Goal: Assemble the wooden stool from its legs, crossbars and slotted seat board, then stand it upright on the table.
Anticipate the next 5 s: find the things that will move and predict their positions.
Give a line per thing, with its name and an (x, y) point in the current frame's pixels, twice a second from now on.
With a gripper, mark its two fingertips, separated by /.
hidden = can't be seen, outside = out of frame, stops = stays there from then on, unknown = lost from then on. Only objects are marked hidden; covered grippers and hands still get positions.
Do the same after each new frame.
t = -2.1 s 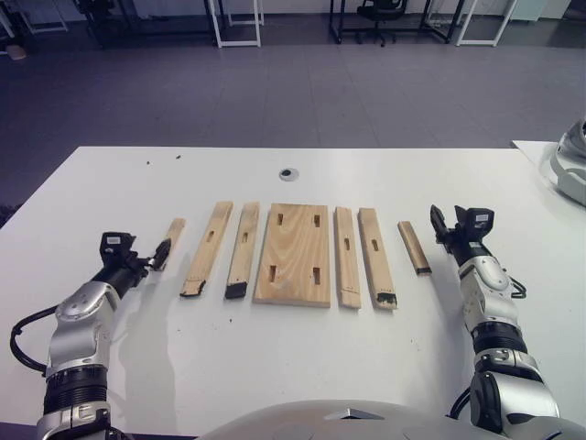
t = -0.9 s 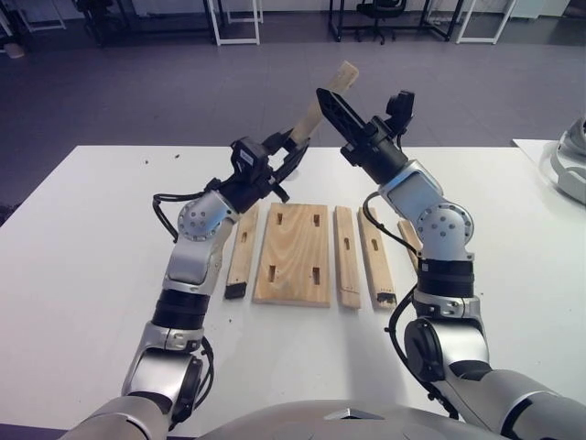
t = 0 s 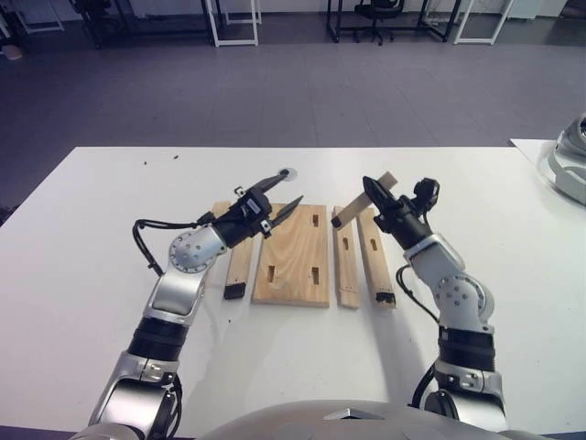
short wooden crossbar: (363, 201) (370, 220) (371, 221) (371, 222) (372, 222) (372, 222) (370, 221) (366, 219) (368, 216) (359, 188) (329, 162)
slotted wooden leg: (347, 257) (347, 257) (358, 255) (367, 254) (368, 254) (368, 254) (366, 253) (363, 251) (364, 247) (346, 213) (306, 179)
slotted wooden leg with black tip: (377, 258) (377, 258) (383, 257) (392, 257) (395, 256) (395, 256) (395, 256) (395, 256) (395, 255) stops
left gripper: (287, 172)/(303, 195) (237, 159)/(263, 177) (226, 157)/(255, 173) (225, 162)/(252, 178) (223, 163)/(251, 180) (222, 166)/(250, 181) (222, 166)/(249, 181) (222, 166)/(249, 181) (221, 168)/(249, 182) (244, 155)/(265, 160) (272, 139)/(281, 135)
right gripper: (363, 177)/(373, 180) (371, 198)/(380, 201) (367, 200)/(376, 200) (362, 204)/(371, 202) (352, 226)/(377, 220) (357, 261)/(382, 250) (362, 260)/(382, 247) (358, 260)/(379, 248) (358, 262)/(381, 250) (348, 234)/(369, 221) (321, 208)/(342, 189)

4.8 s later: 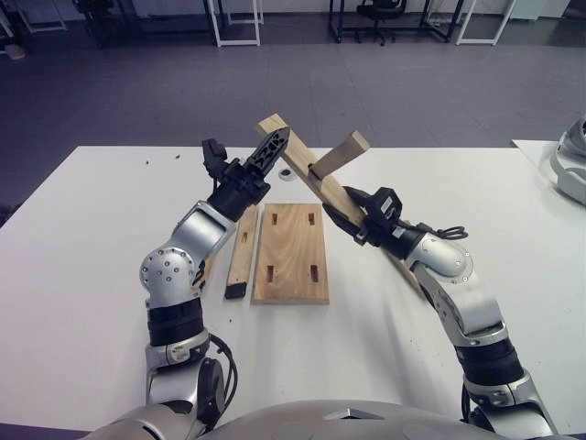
short wooden crossbar: (339, 156) (315, 170) (292, 185) (244, 223) (245, 225) (274, 242) (296, 248) (309, 251) stops
slotted wooden leg with black tip: (243, 250) (243, 250) (243, 250) (243, 250) (240, 251) (239, 249) (239, 249) (240, 248) (242, 244) (243, 241) (257, 222)
slotted wooden seat board: (292, 253) (292, 253) (292, 253) (292, 253) (283, 256) (283, 258) (298, 259) (307, 260) stops
slotted wooden leg: (316, 174) (291, 187) (266, 200) (209, 237) (204, 233) (226, 227) (246, 234) (258, 238) stops
left gripper: (280, 131)/(289, 127) (260, 150)/(269, 146) (241, 169)/(249, 164) (183, 212)/(192, 205) (185, 205)/(193, 199) (214, 203)/(234, 198) (243, 195)/(268, 191) (254, 199)/(282, 197) (240, 219)/(267, 221) (226, 240)/(253, 245) (228, 237)/(253, 246)
right gripper: (322, 203)/(343, 186) (319, 215)/(339, 193) (315, 226)/(334, 201) (336, 268)/(353, 246) (315, 290)/(327, 264) (308, 284)/(320, 258) (349, 240)/(370, 222) (375, 214)/(399, 200) (375, 215)/(400, 202) (375, 217)/(400, 204) (369, 194)/(392, 184)

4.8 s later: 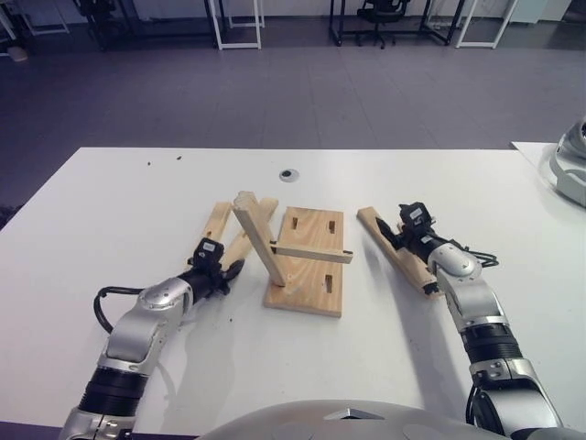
short wooden crossbar: (311, 253) (311, 253) (311, 253) (311, 253) (311, 253) (324, 254) (348, 253) (356, 247) (355, 243) (353, 239) (346, 238)
slotted wooden leg with black tip: (244, 238) (276, 197) (308, 157) (347, 164) (391, 204) (410, 252) (419, 241) (415, 233) (409, 232) (404, 230) (394, 233)
slotted wooden seat board: (308, 261) (308, 261) (308, 261) (308, 261) (308, 261) (315, 262) (329, 261) (334, 257) (335, 252) (337, 248) (335, 246)
slotted wooden leg: (260, 240) (260, 240) (260, 240) (260, 240) (260, 240) (273, 245) (300, 252) (310, 247) (309, 240) (308, 233) (300, 229)
left gripper: (218, 252)/(244, 259) (244, 215)/(268, 227) (271, 177)/(292, 194) (266, 174)/(288, 194) (241, 194)/(266, 217) (239, 261)/(265, 284) (269, 265)/(298, 289) (279, 248)/(306, 269) (266, 234)/(293, 253) (252, 219)/(281, 237) (235, 207)/(265, 222)
right gripper: (375, 217)/(400, 204) (360, 160)/(380, 154) (345, 103)/(360, 104) (367, 111)/(380, 115) (415, 164)/(427, 168) (432, 211)/(443, 215) (431, 199)/(444, 201) (416, 194)/(433, 192) (405, 199)/(426, 193) (395, 204)/(418, 194) (384, 216)/(409, 201)

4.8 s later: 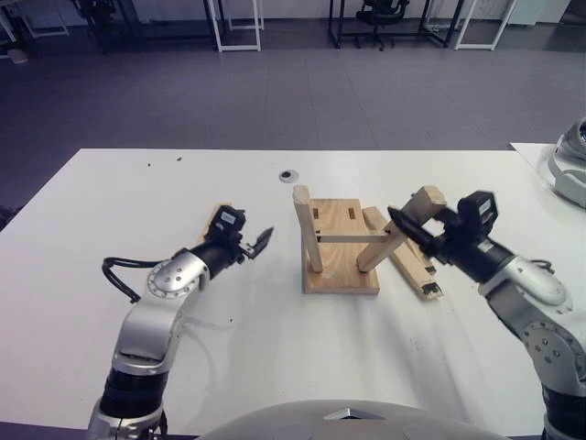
short wooden crossbar: (353, 236) (335, 241) (318, 246) (298, 247) (277, 245) (271, 223) (265, 208) (291, 188) (305, 183) stops
slotted wooden leg with black tip: (401, 229) (384, 239) (367, 248) (342, 257) (312, 266) (271, 252) (244, 228) (257, 192) (269, 177) stops
slotted wooden seat board: (338, 245) (330, 248) (323, 252) (317, 256) (312, 260) (318, 259) (312, 261) (316, 259) (305, 259) stops
slotted wooden leg: (308, 229) (289, 228) (271, 228) (257, 223) (245, 217) (262, 195) (277, 178) (319, 171) (341, 177) stops
slotted wooden leg with black tip: (402, 253) (401, 253) (400, 252) (402, 252) (406, 253) (407, 253) (407, 253) (407, 253) (404, 253) (394, 255) (389, 255)
short wooden crossbar: (417, 247) (416, 247) (415, 247) (416, 247) (419, 247) (419, 247) (419, 247) (419, 247) (417, 248) (406, 234) (396, 156)
left gripper: (244, 211)/(273, 227) (223, 201)/(253, 215) (202, 190)/(232, 203) (207, 211)/(236, 227) (229, 251)/(256, 275) (233, 234)/(258, 263) (223, 220)/(248, 249) (249, 225)/(268, 249) (232, 224)/(260, 240) (241, 212)/(267, 227) (249, 138)/(275, 142)
right gripper: (388, 207)/(414, 194) (378, 228)/(401, 211) (367, 249)/(387, 228) (356, 245)/(373, 224) (345, 225)/(358, 205) (370, 249)/(374, 226) (361, 227)/(372, 206) (362, 235)/(368, 215) (407, 216)/(430, 207) (401, 233)/(420, 225) (393, 168)/(413, 158)

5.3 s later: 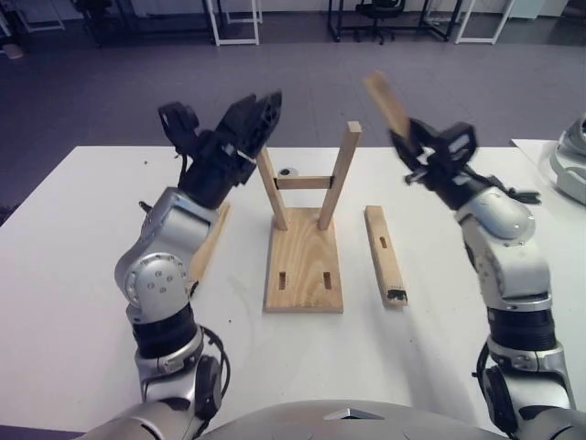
slotted wooden leg: (204, 248) (204, 248) (204, 248) (203, 249) (201, 250) (200, 249) (193, 243) (186, 236) (138, 172) (295, 103) (359, 191)
short wooden crossbar: (390, 110) (295, 103) (172, 171) (176, 199) (180, 220) (186, 217) (177, 213) (169, 209) (103, 152) (251, 82) (317, 182)
left gripper: (255, 93)/(280, 91) (283, 67)/(296, 60) (159, 149)/(168, 144) (165, 180)/(174, 176) (172, 205)/(181, 201) (182, 206)/(193, 203) (174, 220)/(189, 220) (166, 235)/(185, 236) (120, 202)/(146, 201) (245, 137)/(274, 155) (238, 191)/(266, 212)
right gripper: (389, 129)/(409, 118) (299, 128)/(317, 106) (330, 139)/(354, 113) (359, 160)/(383, 142) (383, 178)/(406, 166) (385, 180)/(408, 169) (387, 180)/(409, 170) (389, 179)/(411, 171) (385, 150)/(407, 144) (293, 38)/(309, 41) (371, 138)/(385, 142)

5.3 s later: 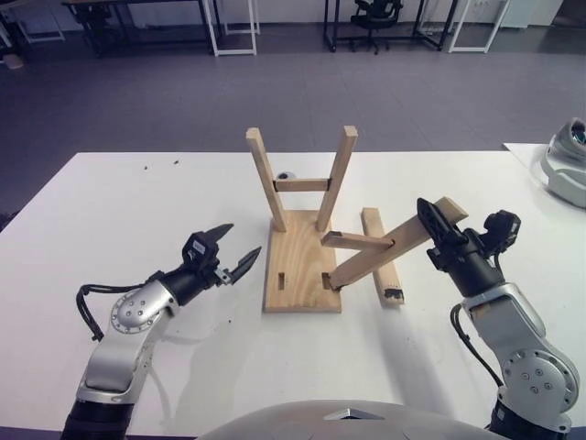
short wooden crossbar: (305, 183) (305, 183) (314, 182) stops
slotted wooden leg: (397, 244) (392, 247) (409, 228) (398, 223) (398, 223) (398, 223) (398, 223) (398, 223) (398, 223) (394, 225) (391, 227)
slotted wooden leg with black tip: (269, 177) (269, 177) (281, 182) stops
slotted wooden seat board: (305, 259) (305, 259) (328, 256) (332, 252) (332, 252) (332, 252) (332, 252) (332, 252) (332, 252) stops
slotted wooden leg: (341, 177) (341, 177) (347, 170) stops
slotted wooden leg with black tip: (386, 256) (386, 256) (387, 256) (388, 256) (388, 255) (391, 212) (390, 43) (341, 19) (317, 54) (292, 119) (267, 183)
short wooden crossbar: (357, 241) (355, 237) (360, 235) (349, 240) (349, 240) (349, 240) (349, 240) (349, 240) (348, 240) (344, 241) (341, 242)
left gripper: (233, 224)/(261, 247) (244, 266)/(267, 287) (263, 270)/(287, 292) (262, 266)/(286, 288) (257, 261)/(282, 281) (249, 212)/(271, 225) (216, 7)/(235, 0) (216, 0)/(246, 0) (235, 14)/(257, 13) (232, 83)/(248, 80) (228, 151)/(240, 147)
right gripper: (418, 198)/(430, 203) (415, 202)/(427, 206) (418, 182)/(433, 184) (397, 188)/(416, 186) (395, 236)/(418, 227) (387, 235)/(413, 226) (385, 92)/(424, 74) (339, 73)/(379, 39) (332, 110)/(364, 77) (345, 165)/(371, 135) (359, 221)/(379, 193)

